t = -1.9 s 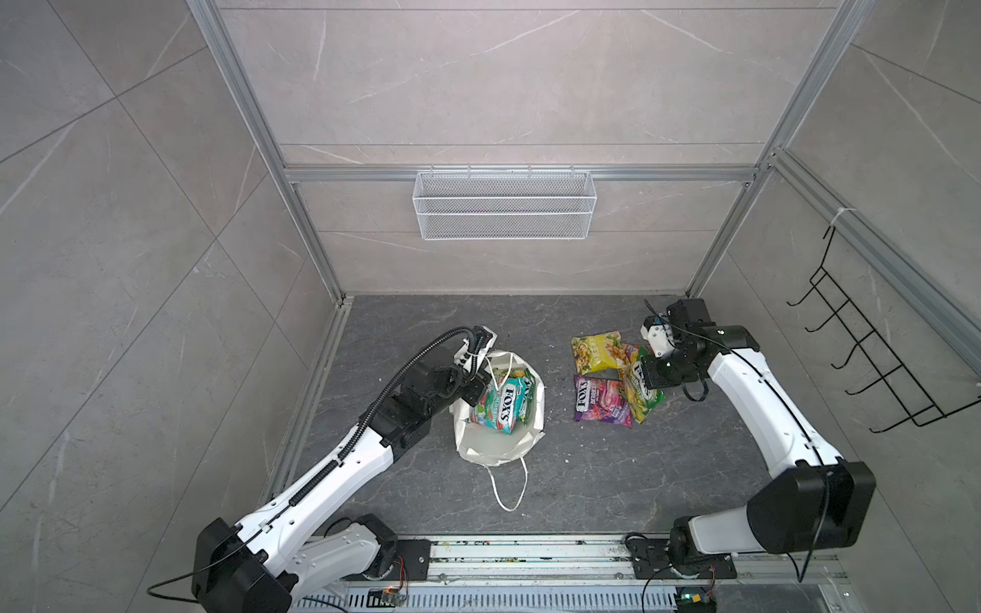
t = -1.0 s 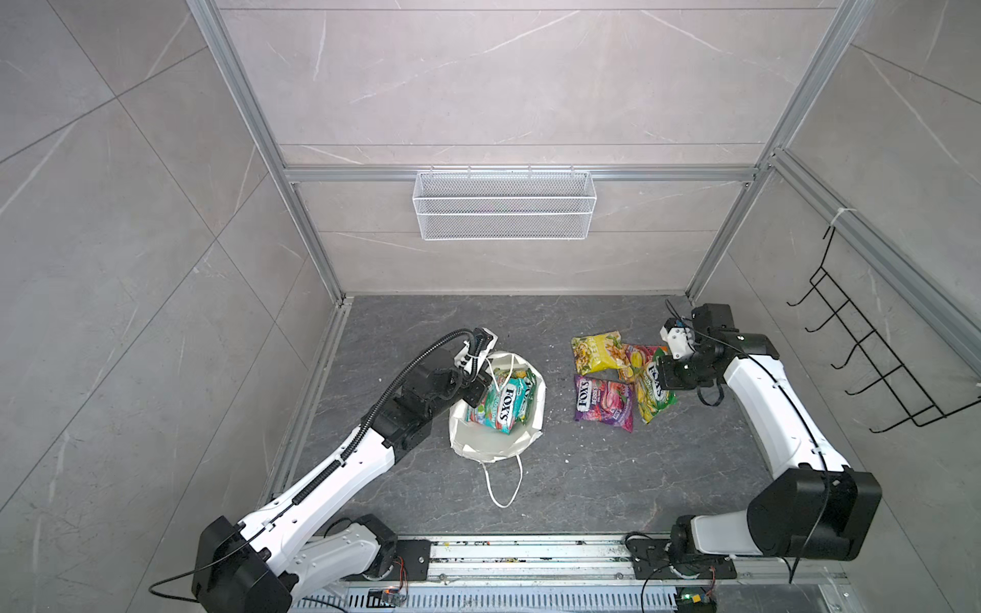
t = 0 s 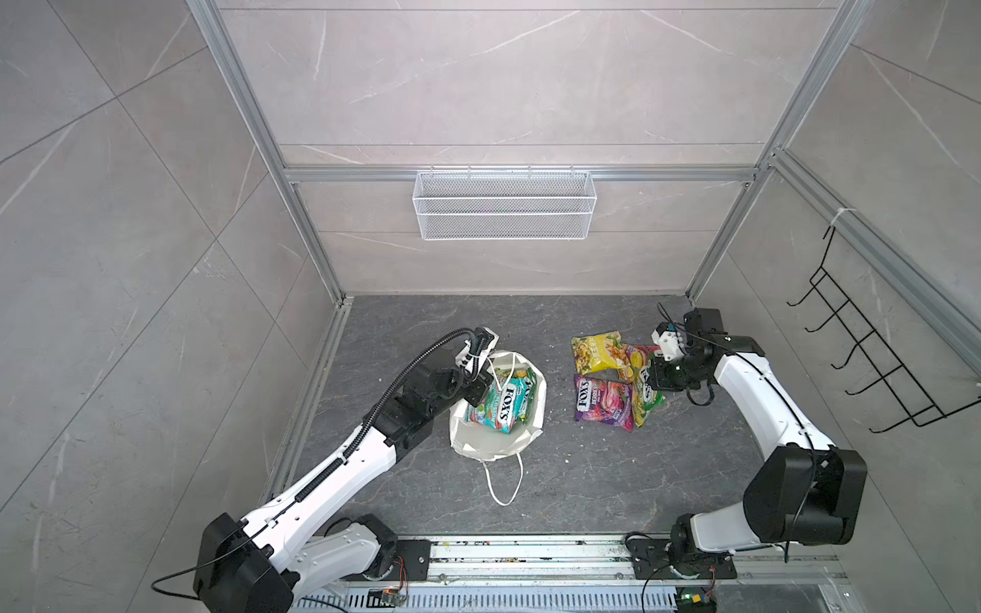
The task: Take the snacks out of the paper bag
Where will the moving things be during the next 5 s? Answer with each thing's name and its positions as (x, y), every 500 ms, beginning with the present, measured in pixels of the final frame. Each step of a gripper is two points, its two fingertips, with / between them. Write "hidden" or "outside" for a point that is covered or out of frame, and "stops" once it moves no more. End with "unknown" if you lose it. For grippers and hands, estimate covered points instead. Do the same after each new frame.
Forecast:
left gripper: (487, 379)/(492, 382) (487, 379)/(492, 382) (487, 379)/(492, 382) (487, 379)/(492, 382) (487, 379)/(491, 382) (485, 380)/(489, 383) (479, 393)/(483, 396) (475, 404)/(479, 407) stops
right gripper: (648, 377)/(650, 383) (658, 383)/(660, 389) (665, 389)/(667, 395) (663, 391)/(668, 397) (669, 370)/(673, 381) (660, 348)/(664, 366) (588, 393)/(590, 411) (551, 406)/(552, 424) (534, 391)/(537, 408) (521, 370)/(527, 385) (518, 356)/(523, 371)

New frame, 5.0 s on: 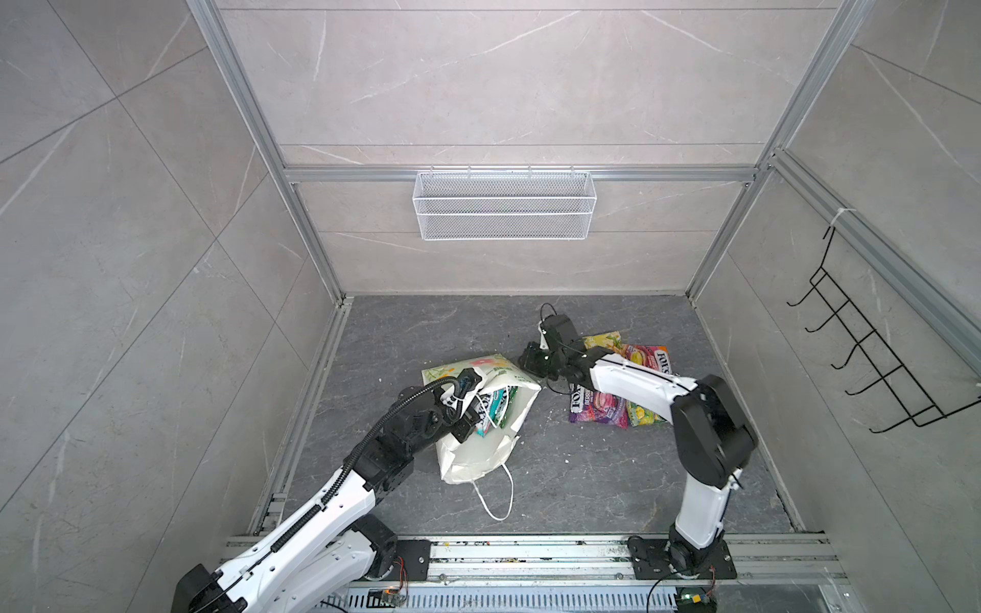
right gripper: (518, 356)/(523, 371) (524, 404)/(530, 420) (498, 429)/(509, 443) (496, 425)/(503, 439) (503, 413)/(507, 428) (509, 404)/(512, 421) (503, 410)/(508, 427) (507, 412)/(513, 429) (501, 426)/(506, 442) (492, 421)/(497, 437) (494, 410)/(498, 427)

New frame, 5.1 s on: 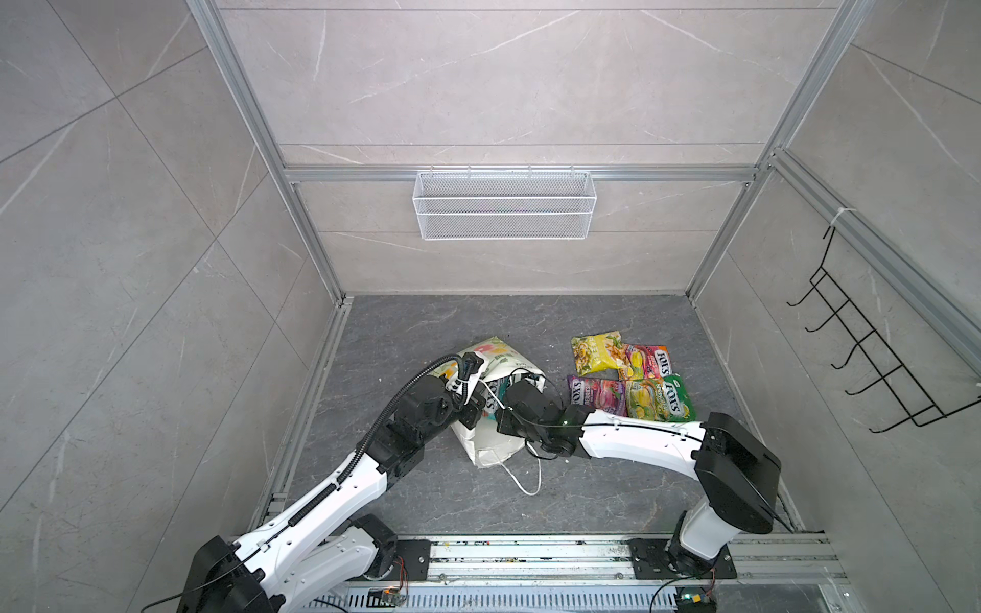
right gripper: (495, 408)/(498, 425) (484, 400)/(486, 417) (475, 397)/(476, 411) (481, 405)/(482, 413) (490, 412)/(492, 419) (499, 418)/(501, 424) (505, 423)/(506, 429) (506, 424)/(508, 430) (508, 424)/(510, 430) (509, 422)/(511, 428) (511, 415)/(514, 421)

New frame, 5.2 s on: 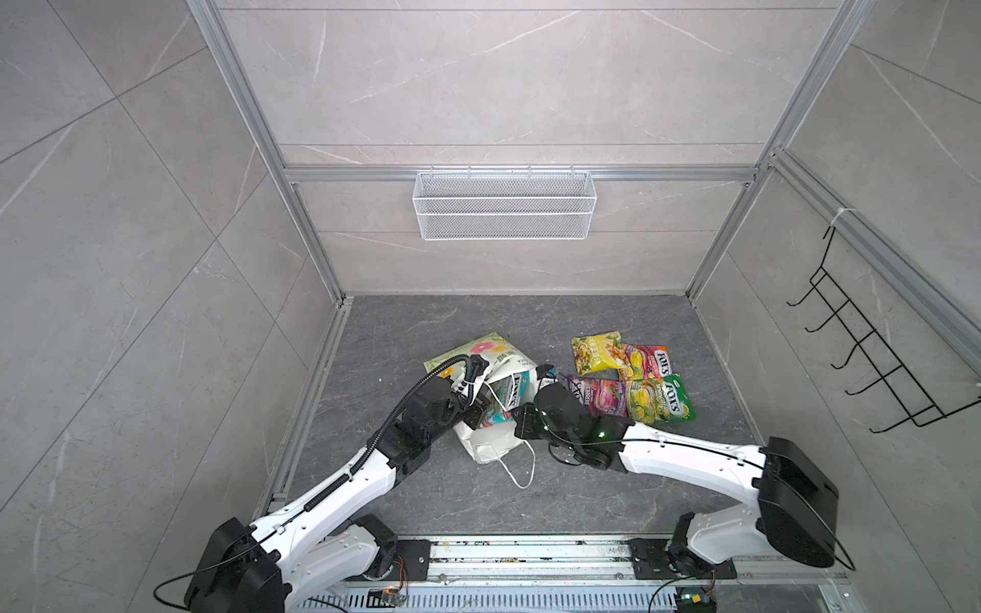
teal candy packet: (504, 403) (533, 404) (587, 372) (567, 343) (529, 337) (531, 345) (540, 355) (546, 360) stops
right gripper: (512, 412)/(515, 418) (538, 416)/(541, 422) (581, 383)/(583, 389) (564, 340)/(566, 345) (537, 332)/(540, 337) (543, 345)/(546, 349) (551, 354)/(554, 359) (557, 358)/(560, 366) (561, 353)/(564, 369) (568, 343)/(573, 359) (550, 360)/(556, 376)

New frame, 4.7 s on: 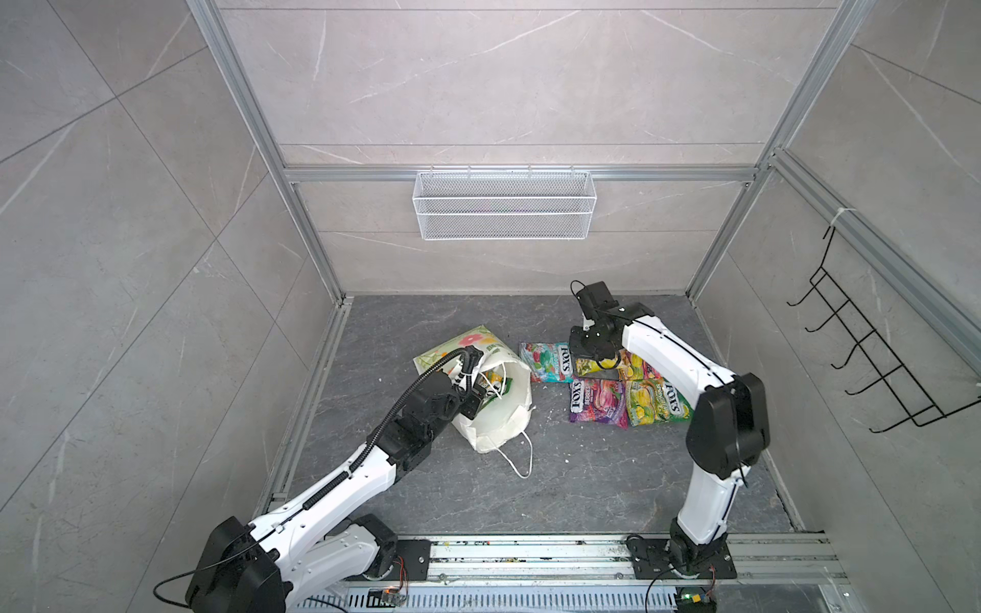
right gripper: (570, 339)/(576, 356) (537, 374)/(542, 390) (504, 409)/(509, 425) (487, 415)/(492, 431) (479, 401)/(482, 418) (474, 394)/(477, 411) stops

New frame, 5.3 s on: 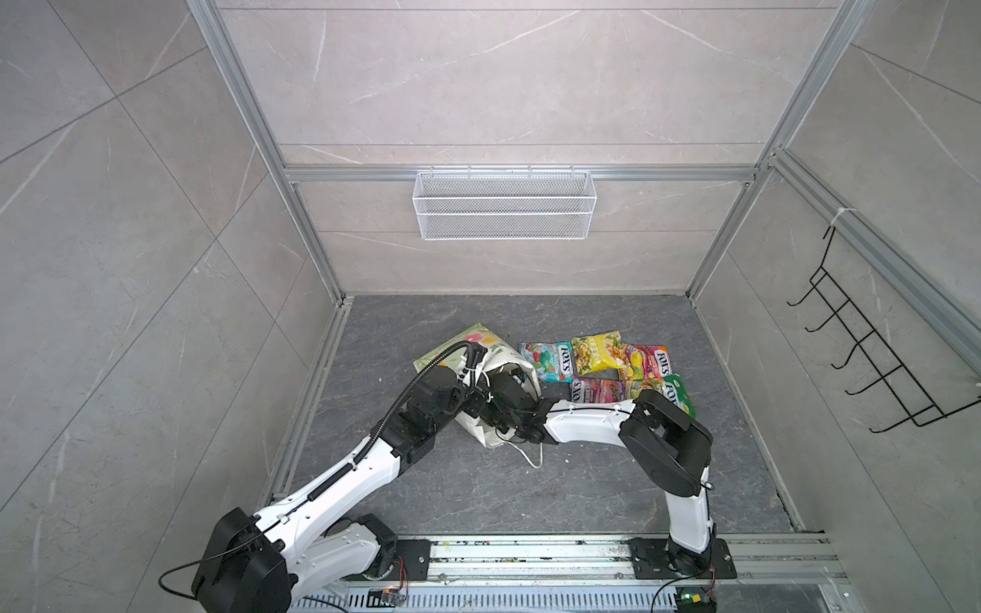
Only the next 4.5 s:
paper bag: (481, 382) (477, 382) (471, 373) (466, 364) (460, 356) (451, 353) (440, 352) (429, 352) stops
green snack packet: hidden hidden hidden hidden (513, 332) (550, 338) (553, 357) (538, 392) (519, 414) (515, 412)
left gripper: (481, 386)/(486, 389) (478, 385)/(483, 388) (466, 366)/(471, 369) (454, 347)/(459, 351) (441, 333)/(446, 336) (423, 335)/(428, 338) (416, 332)/(419, 346) (431, 342)/(438, 370) (456, 367)/(472, 395) (459, 371)/(479, 394)
right gripper: (474, 395)/(475, 403) (484, 392)/(486, 398) (493, 361)/(495, 367) (502, 329)/(505, 335) (516, 306)/(519, 312) (550, 319)/(552, 325) (552, 339)/(554, 346) (535, 375)/(538, 381) (517, 403)/(520, 408) (517, 408)/(520, 412)

